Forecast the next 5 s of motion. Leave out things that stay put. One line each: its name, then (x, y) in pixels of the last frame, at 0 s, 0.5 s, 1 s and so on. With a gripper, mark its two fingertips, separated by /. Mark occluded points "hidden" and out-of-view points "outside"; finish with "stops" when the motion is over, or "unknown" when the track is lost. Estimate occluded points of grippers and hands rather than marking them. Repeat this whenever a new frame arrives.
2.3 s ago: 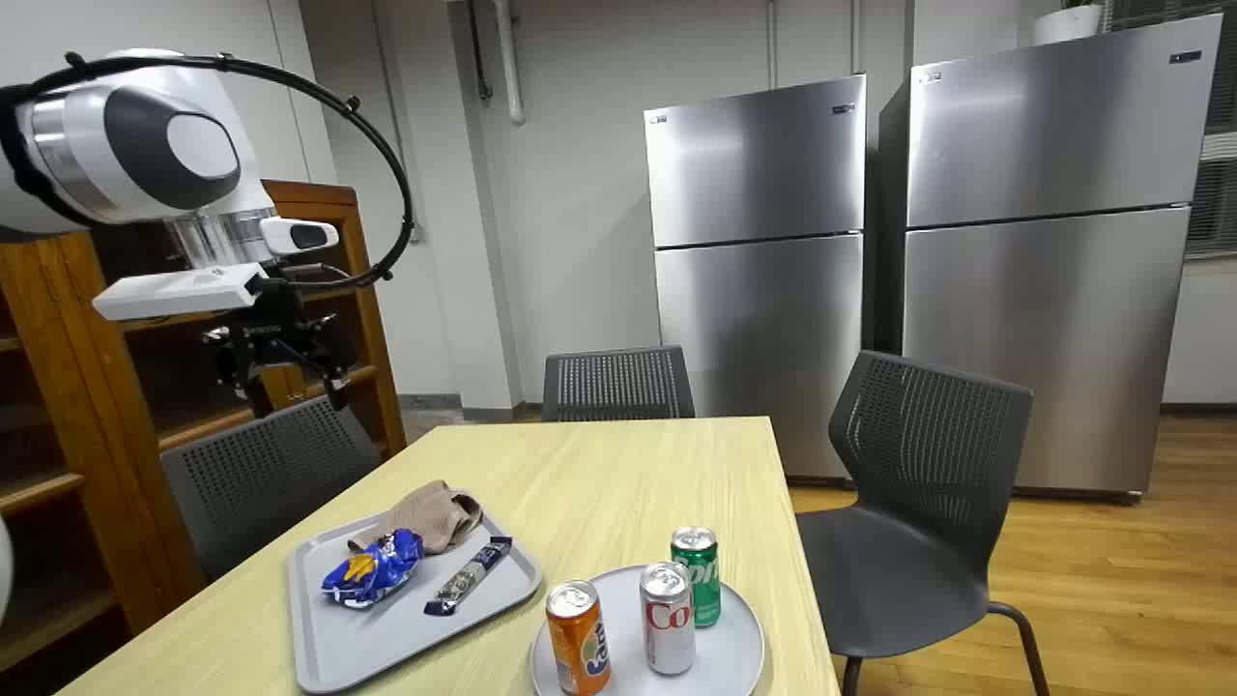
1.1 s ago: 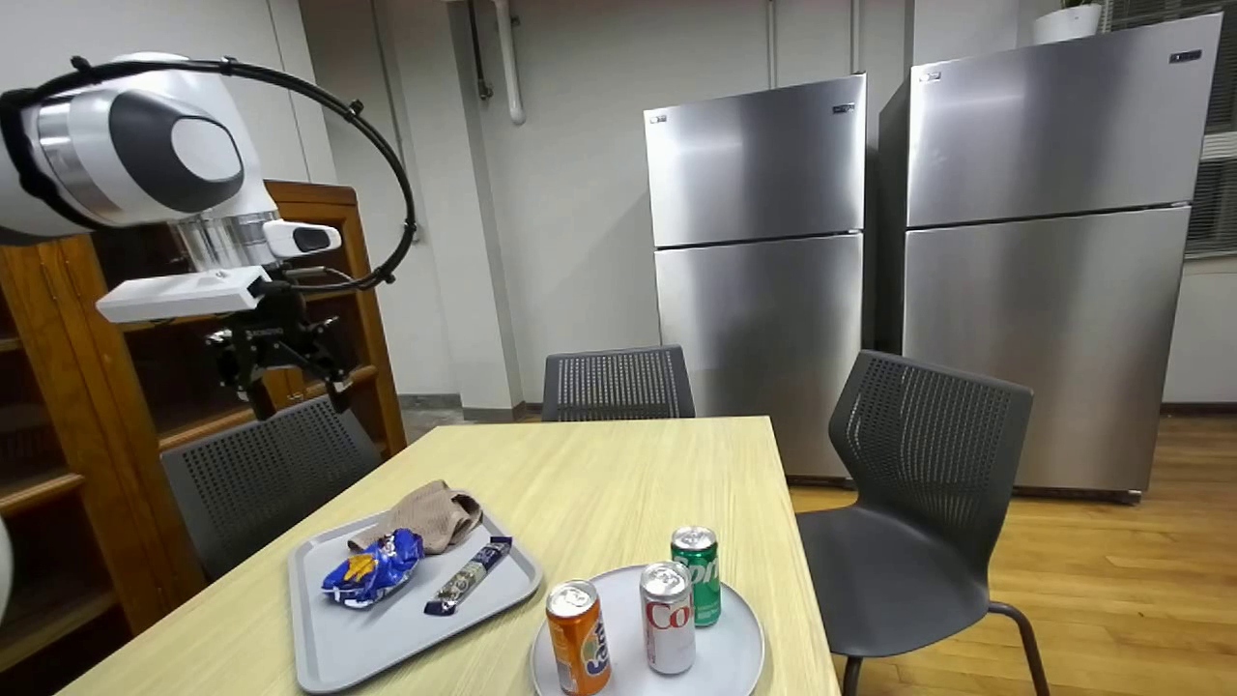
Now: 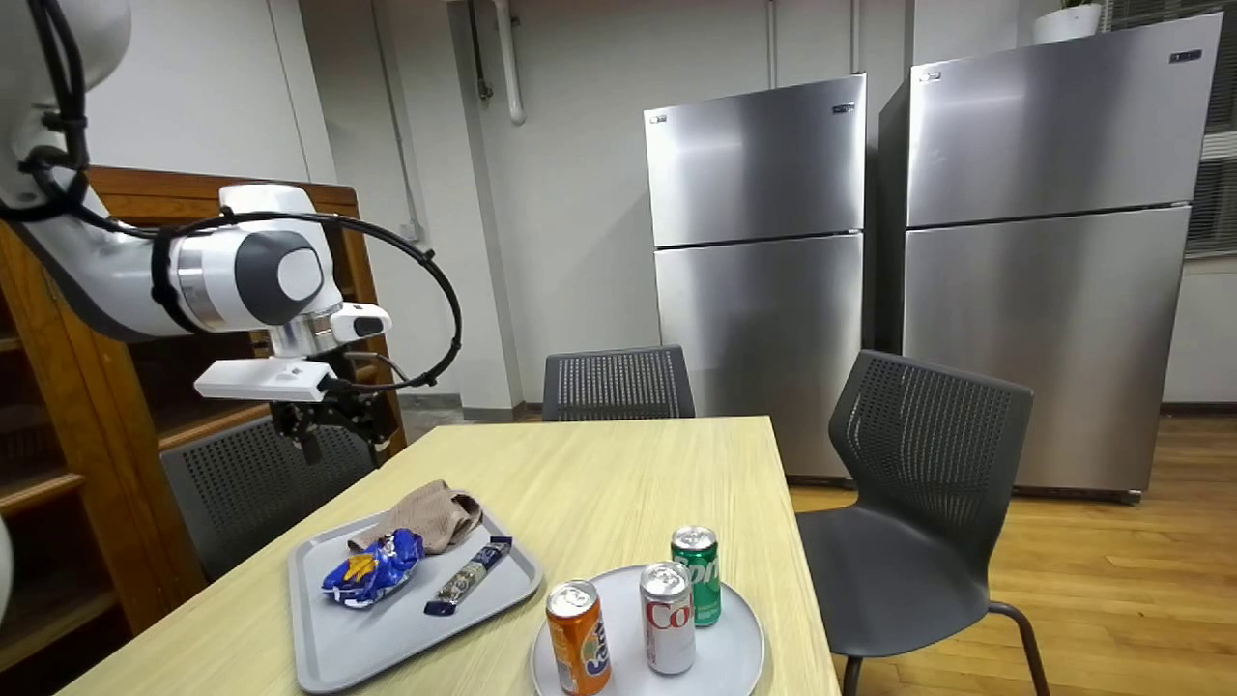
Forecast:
blue snack bag: (373, 568) (373, 568) (373, 568) (373, 568) (373, 568) (373, 568) (373, 568) (373, 568) (368, 570) (363, 569) (345, 566)
gripper: (380, 462)/(318, 462) (394, 477)/(336, 475) (396, 506)/(343, 500) (395, 520)/(346, 510) (394, 536)/(346, 524) (387, 543)/(339, 531) (393, 547)/(346, 535) (396, 548)/(349, 536) (383, 552)/(359, 546) (368, 551)/(368, 551) (361, 540)/(360, 540)

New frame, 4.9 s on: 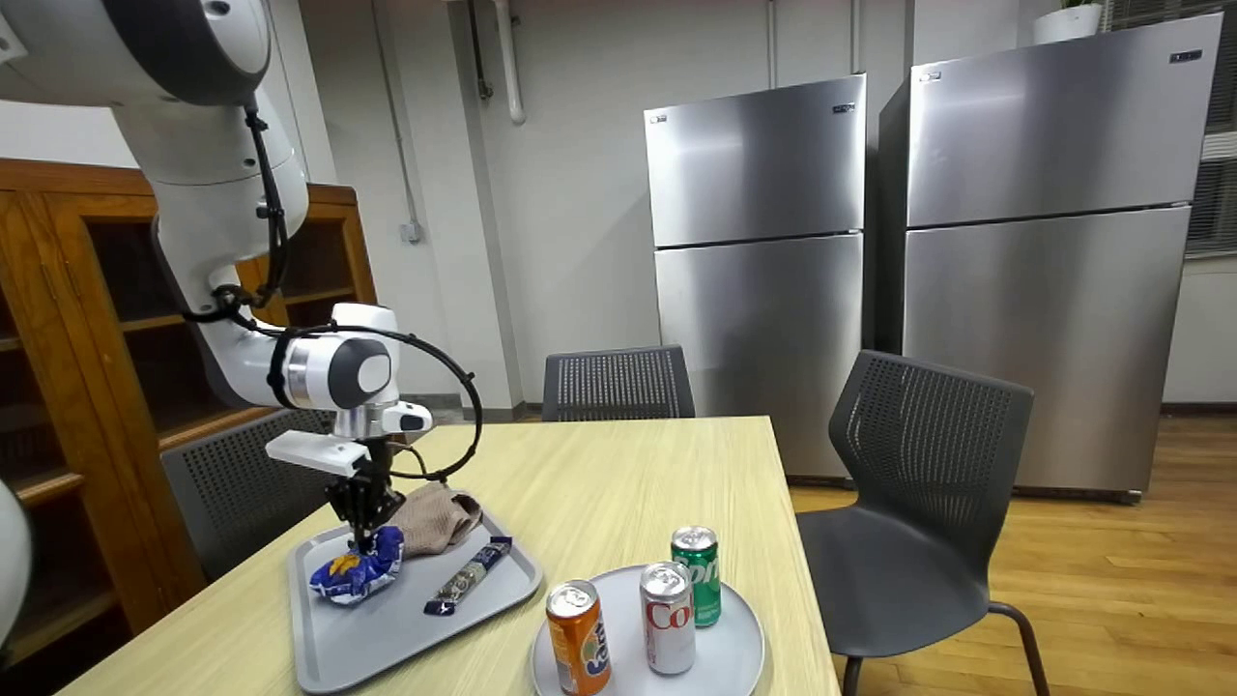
blue snack bag: (359, 566) (304, 566) (248, 566) (212, 585) (189, 616) (192, 632) (204, 640) stops
gripper: (366, 548)/(365, 548) (325, 521)/(324, 521) (259, 534)/(258, 534) (213, 558)/(213, 558) (198, 590)/(197, 590) (204, 605)/(203, 605) (220, 600)/(193, 601) (265, 550)/(198, 552) (336, 514)/(268, 521) (368, 496)/(305, 505) (370, 499)/(307, 507)

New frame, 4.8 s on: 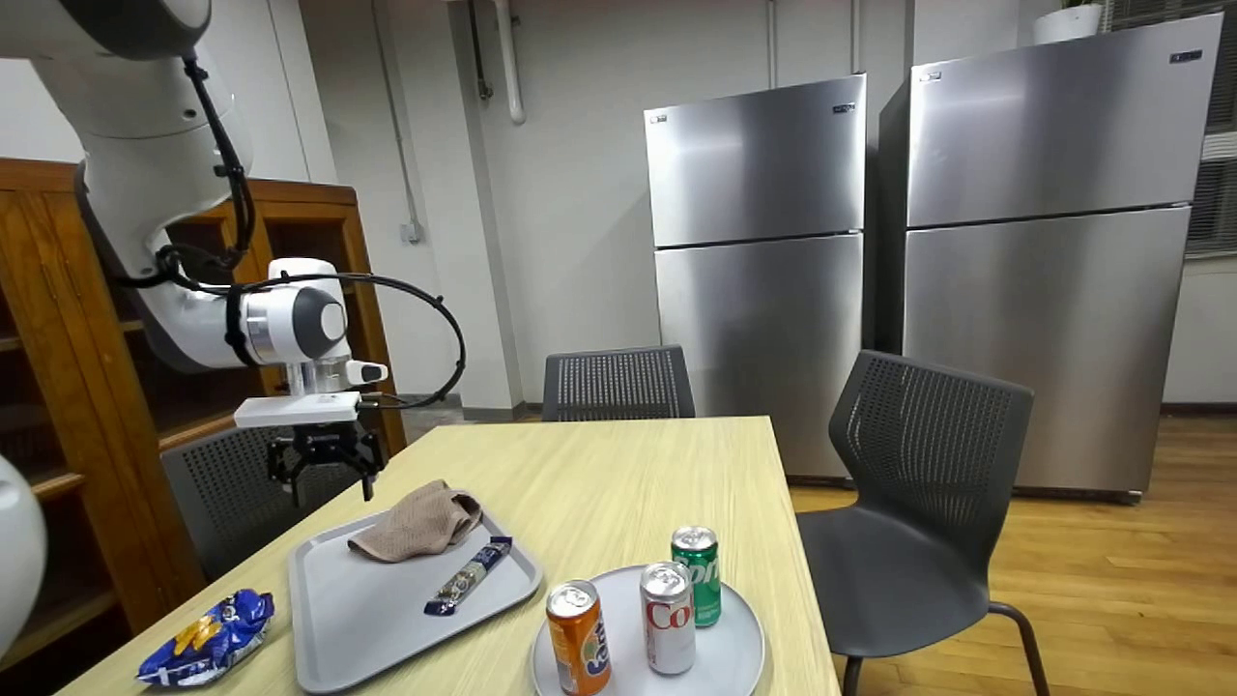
gripper: (368, 497)/(305, 505) (373, 500)/(311, 508) (389, 506)/(333, 516) (405, 509)/(352, 519) (425, 511)/(373, 521) (435, 514)/(386, 524) (432, 523)/(386, 533) (416, 534)/(398, 538) (404, 535)/(398, 537) (385, 517)/(379, 519) (396, 490)/(391, 492)

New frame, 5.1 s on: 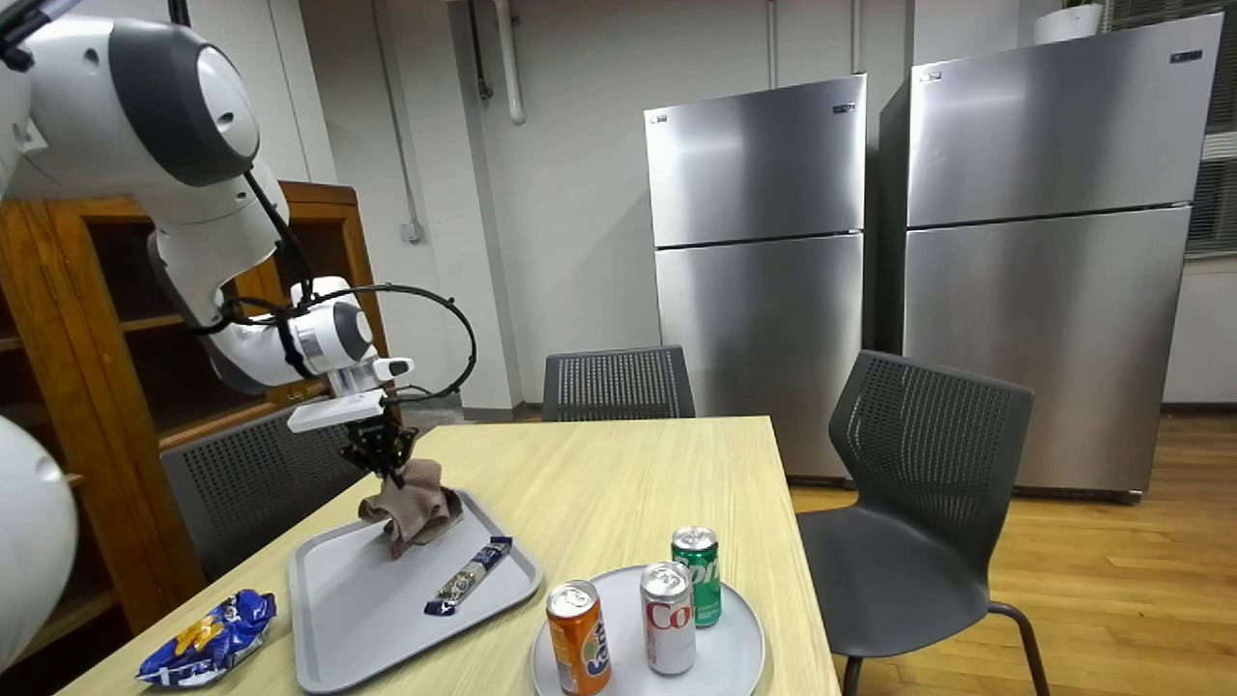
brown cloth: (412, 505) (442, 490) (469, 478) (507, 471) (553, 473) (579, 491) (570, 518) stops
gripper: (401, 486)/(395, 487) (441, 460)/(436, 461) (466, 450)/(461, 452) (499, 439)/(494, 440) (557, 443)/(552, 445) (584, 468)/(578, 469) (572, 480)/(546, 484) (550, 455)/(500, 463) (518, 461)/(467, 465) stops

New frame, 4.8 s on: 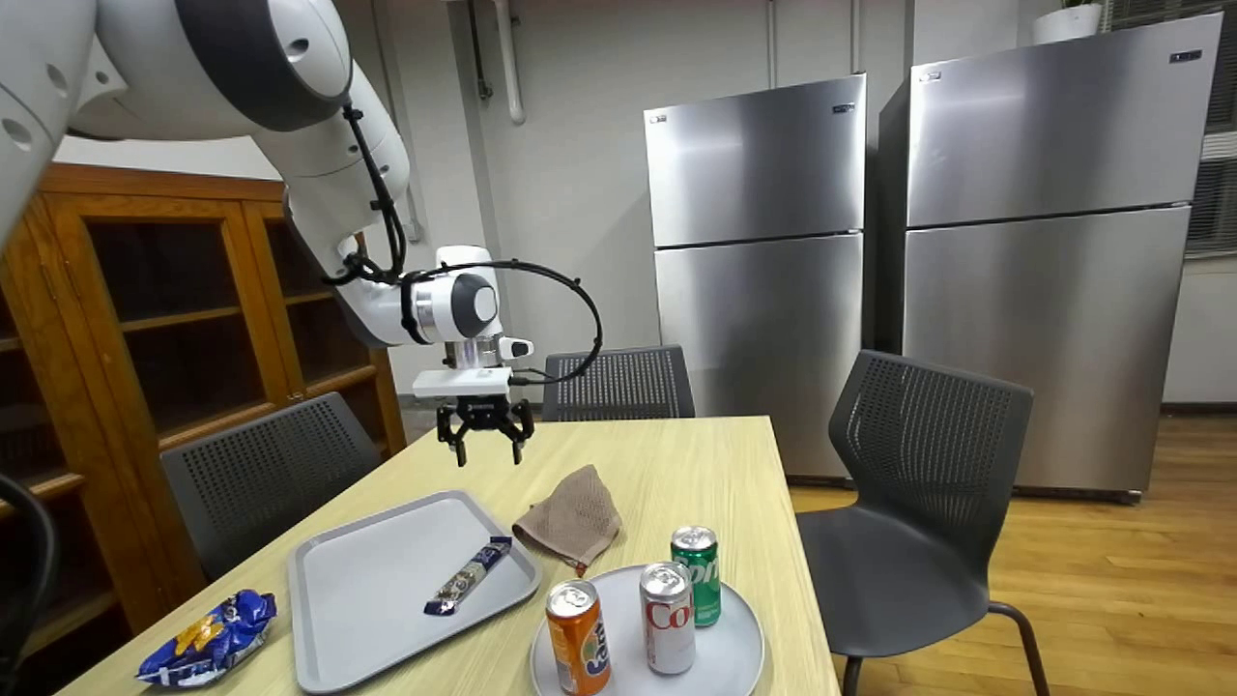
gripper: (517, 462)/(466, 465) (517, 462)/(466, 465) (520, 463)/(469, 466) (528, 468)/(478, 470) (523, 492)/(472, 492) (511, 519)/(460, 517) (498, 540)/(447, 538) (499, 557)/(447, 555) (511, 567)/(460, 565) (504, 563)/(453, 563) (490, 568)/(458, 568)

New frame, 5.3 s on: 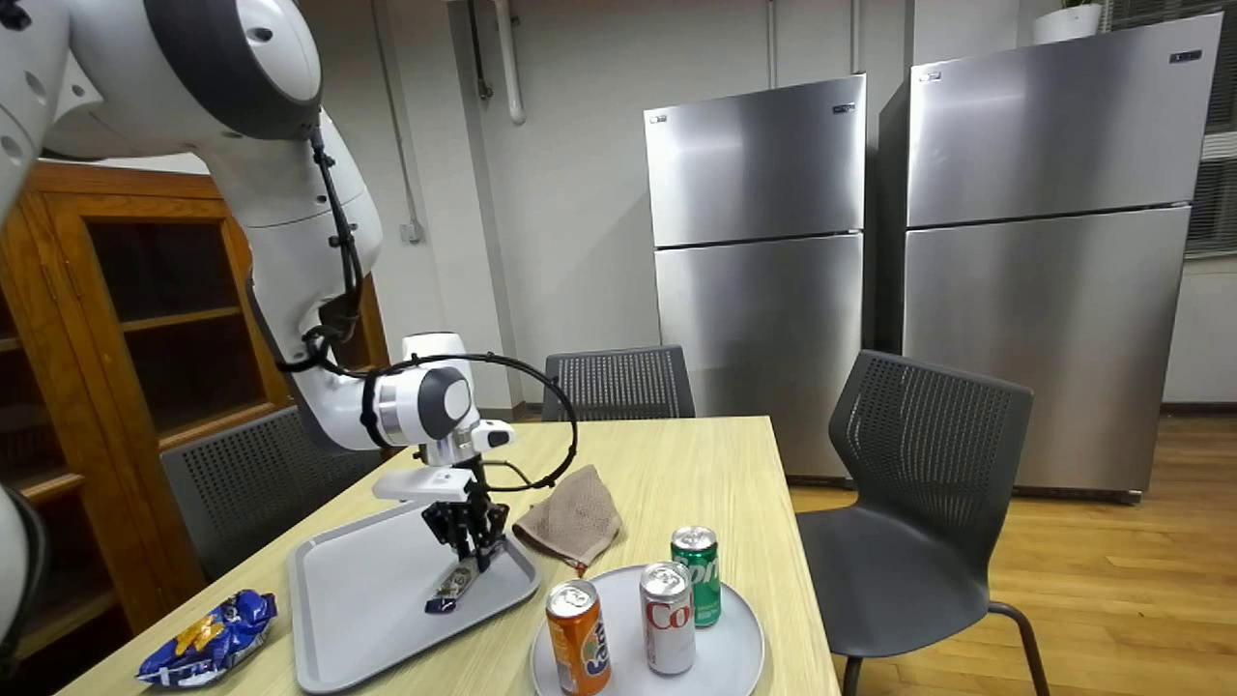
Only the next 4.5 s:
wrapped snack bar: (466, 572) (473, 560) (495, 516) (547, 500) (591, 502) (610, 515) (616, 526) (617, 534) (617, 541) (617, 547)
gripper: (484, 566)/(469, 566) (491, 554)/(476, 553) (512, 514)/(497, 513) (567, 492)/(552, 490) (612, 499)/(598, 496) (628, 516)/(616, 511) (634, 529)/(624, 522) (633, 536)/(624, 527) (625, 519)/(601, 499) (623, 495)/(590, 477)

